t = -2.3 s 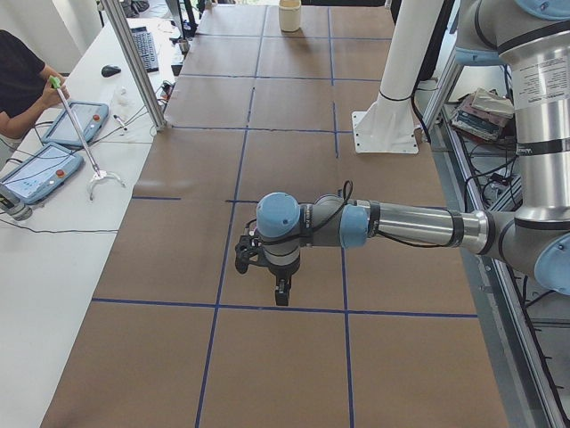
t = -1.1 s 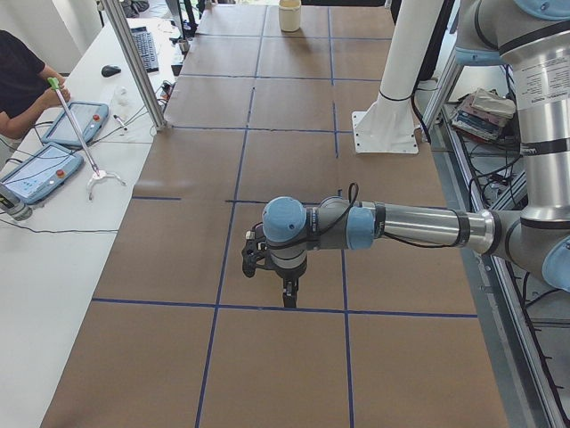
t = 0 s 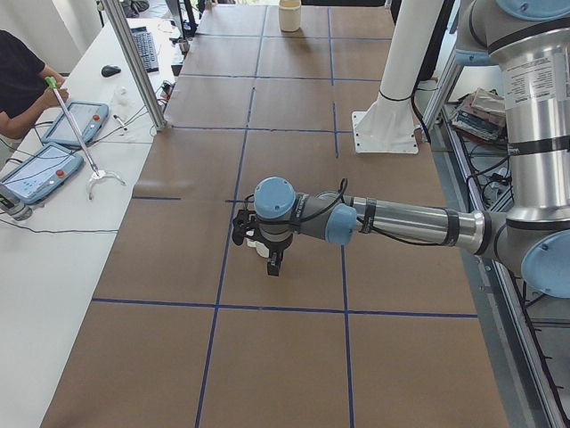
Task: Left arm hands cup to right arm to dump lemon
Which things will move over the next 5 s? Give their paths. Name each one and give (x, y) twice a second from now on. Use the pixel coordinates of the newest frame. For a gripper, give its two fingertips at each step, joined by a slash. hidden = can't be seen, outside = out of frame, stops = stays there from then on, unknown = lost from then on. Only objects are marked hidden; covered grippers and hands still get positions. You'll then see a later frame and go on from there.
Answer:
white mug: (265, 243) (265, 243) (265, 243) (265, 243) (265, 237) (262, 196) (259, 155) (258, 117) (267, 102) (276, 91) (282, 85)
robot's left gripper: (276, 270)/(281, 241) (266, 258)/(272, 232) (261, 261)/(267, 236) (267, 262)/(272, 240) (269, 247)/(269, 243) (258, 205)/(258, 204) (260, 149)/(260, 148) (266, 115)/(265, 114) (275, 97)/(275, 97) (288, 90)/(288, 90) (295, 84)/(295, 83)
robot's right gripper: (311, 4)/outside (309, 4)/outside (309, 5)/outside (310, 7)/(306, 2) (306, 14)/(301, 8) (288, 32)/(282, 25) (280, 50)/(274, 41) (288, 70)/(279, 60) (298, 80)/(288, 68) stops

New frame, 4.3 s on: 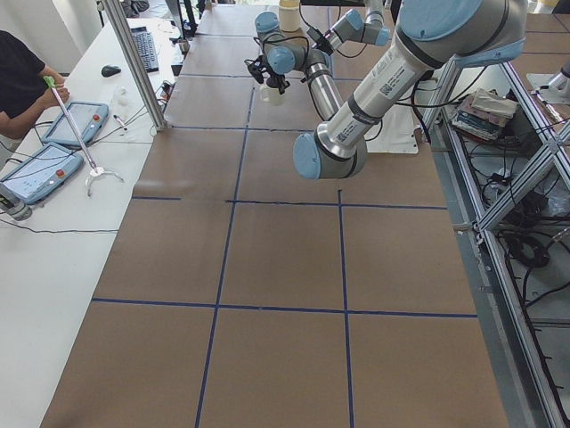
white mug: (273, 94) (279, 88) (285, 82) (292, 77) hidden hidden hidden hidden hidden hidden hidden
robot's left gripper: (283, 93)/(282, 93) (292, 86)/(292, 86) (298, 81)/(297, 80) (302, 77)/(301, 77) (305, 77)/(301, 72) (301, 74)/(289, 59) (293, 82)/(280, 67) (290, 88)/(277, 72) stops
robot's right gripper: (300, 82)/(291, 70) (301, 83)/(291, 70) (300, 84)/(291, 71) (299, 85)/(289, 72) (297, 86)/(289, 74) (297, 83)/(289, 72) (286, 64)/(282, 54) (271, 34)/(271, 27) (269, 13)/(272, 10) (277, 0)/(283, 3) outside

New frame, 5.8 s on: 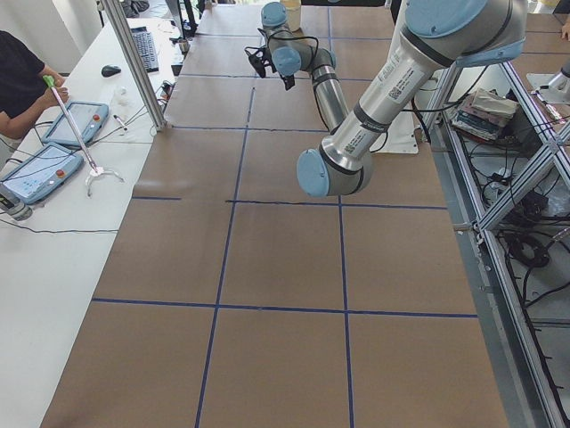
robot's left gripper: (288, 90)/(276, 74) (289, 91)/(277, 75) (288, 92)/(275, 75) (287, 90)/(274, 74) (287, 91)/(274, 74) (286, 91)/(274, 74) (286, 91)/(273, 74) (286, 91)/(273, 74) (280, 90)/(268, 72) (274, 88)/(261, 70) (268, 90)/(257, 71)
robot's right gripper: outside outside outside outside outside outside outside outside outside/(261, 5) (240, 7)/(251, 18) (250, 33)/(257, 35)

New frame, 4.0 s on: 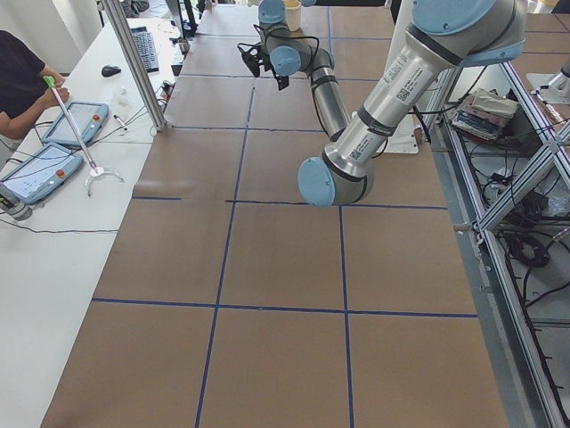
robot's left gripper: (281, 90)/(268, 72) (274, 88)/(261, 70) (269, 90)/(257, 71) (267, 92)/(256, 74) (269, 82)/(258, 65) (270, 80)/(263, 63) (279, 82)/(273, 64) (282, 82)/(278, 67) (282, 81)/(279, 70) (281, 80)/(280, 73) (281, 77)/(281, 76)
robot's right gripper: outside/(261, 5) (241, 6)/(251, 18) (250, 33)/(257, 34) (267, 62)/(270, 56) (274, 79)/(275, 69) (276, 85)/(275, 73) (276, 87)/(274, 74) (277, 88)/(274, 74) (278, 88)/(274, 75) (279, 89)/(275, 75) (282, 94)/(277, 80)

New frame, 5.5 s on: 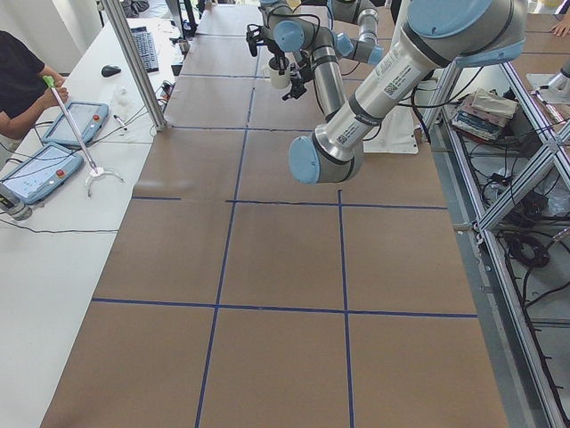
white mug: (279, 73) (280, 106) (281, 139) (282, 172) (276, 202) (274, 226) (272, 249) (272, 251) (272, 251) (272, 251) hidden
robot's left gripper: (282, 75)/(282, 74) (277, 83)/(277, 82) (278, 120)/(278, 120) (283, 173)/(283, 173) (277, 205)/(277, 205) (269, 237)/(269, 236) (272, 248)/(272, 244) (272, 246)/(273, 224) (259, 253)/(264, 226) (249, 279)/(259, 250) (259, 295)/(268, 264)
robot's right gripper: (282, 99)/(277, 84) (283, 99)/(277, 85) (280, 82)/(274, 70) (273, 62)/(268, 51) (273, 41)/(269, 32) (278, 24)/(275, 18) (279, 22)/(277, 16) (281, 21)/(279, 15) (290, 16)/(290, 10) (297, 7)/(296, 1) (301, 2)/outside

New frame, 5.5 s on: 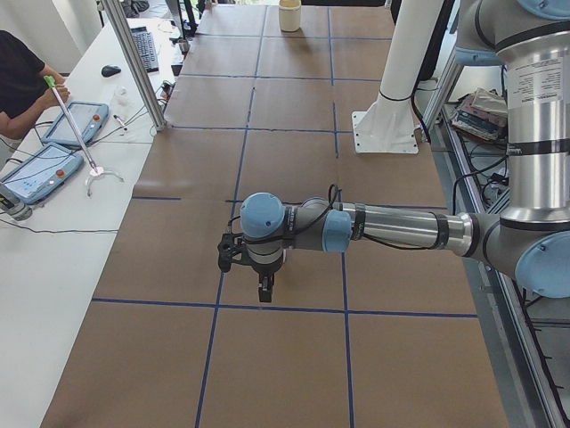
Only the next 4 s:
robot's left gripper: (267, 295)/(270, 264) (267, 293)/(271, 261) (280, 295)/(283, 263) (287, 287)/(291, 255) stops

